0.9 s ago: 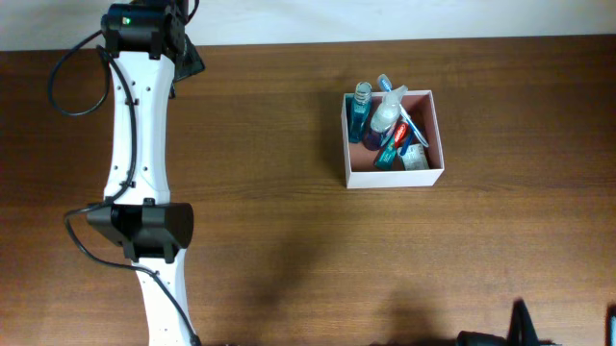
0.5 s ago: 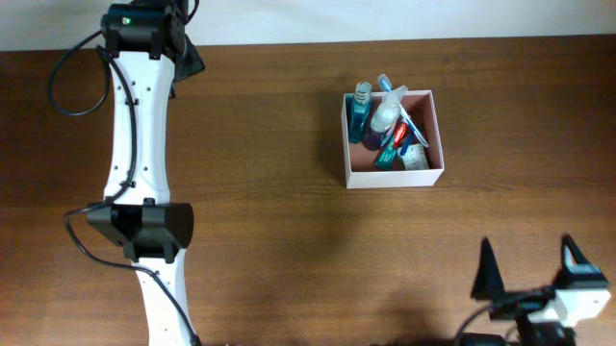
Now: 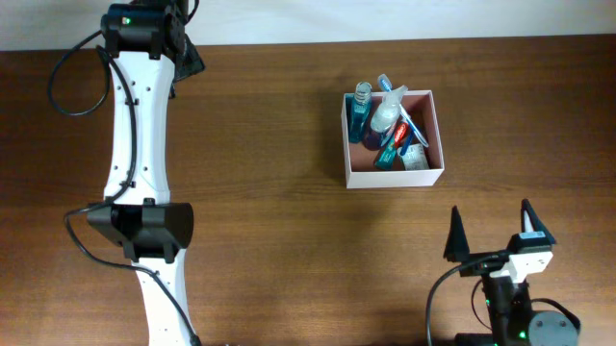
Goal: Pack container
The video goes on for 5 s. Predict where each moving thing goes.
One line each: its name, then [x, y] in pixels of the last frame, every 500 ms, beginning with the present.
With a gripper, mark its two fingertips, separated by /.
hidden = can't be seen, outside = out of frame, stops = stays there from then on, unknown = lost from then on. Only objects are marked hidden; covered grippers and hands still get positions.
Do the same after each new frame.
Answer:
robot's left gripper: [130, 89]/[179, 69] [130, 89]/[179, 69] [130, 89]/[179, 69] [130, 89]/[179, 69] [130, 89]/[179, 69] [130, 89]/[179, 69] [134, 89]/[182, 70] [128, 106]/[178, 82] [140, 175]/[194, 161] [146, 212]/[197, 201] [150, 224]/[201, 218]
robot's right gripper: [455, 207]/[516, 201] [448, 201]/[507, 195] [445, 201]/[501, 196] [435, 210]/[487, 204] stops

